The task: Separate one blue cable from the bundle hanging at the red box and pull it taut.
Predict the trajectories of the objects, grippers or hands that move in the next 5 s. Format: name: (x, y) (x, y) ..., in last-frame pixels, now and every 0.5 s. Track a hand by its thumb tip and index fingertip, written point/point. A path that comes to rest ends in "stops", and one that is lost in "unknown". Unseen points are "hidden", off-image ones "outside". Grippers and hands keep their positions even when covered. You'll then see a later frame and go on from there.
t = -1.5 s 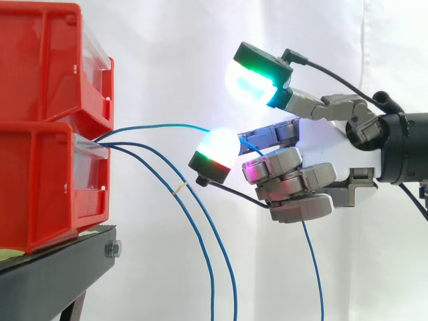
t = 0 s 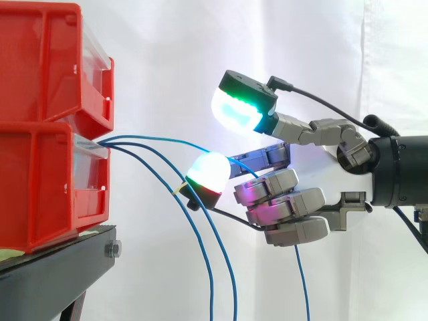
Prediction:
blue cable: (249, 170) (247, 178) (245, 187) (245, 182) (245, 174) (245, 171) (247, 168) stops
five-fingered robot hand: (229, 118)/(214, 165) (229, 129)/(213, 174) (229, 141)/(213, 183) (224, 148)/(215, 176) (219, 145)/(213, 164) (220, 134)/(213, 161) (217, 138)/(214, 159) stops

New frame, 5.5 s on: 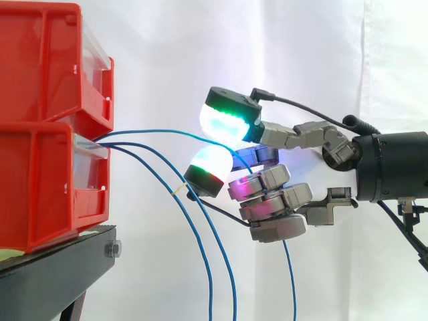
robot's hand: (225, 131) (227, 137) (229, 136) (228, 133) (225, 135) (226, 138) (226, 132) (227, 138) (227, 135) (229, 129) (234, 138)

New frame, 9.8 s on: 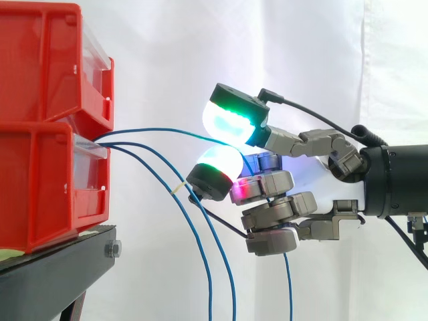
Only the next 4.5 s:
blue cable: (247, 164) (249, 164) (249, 163) (249, 163) (246, 190) stops
five-fingered robot hand: (221, 132)/(225, 153) (221, 133)/(227, 154) (219, 132)/(226, 152) (219, 132)/(226, 152) (236, 175)/(242, 195) (238, 183)/(245, 203) stops

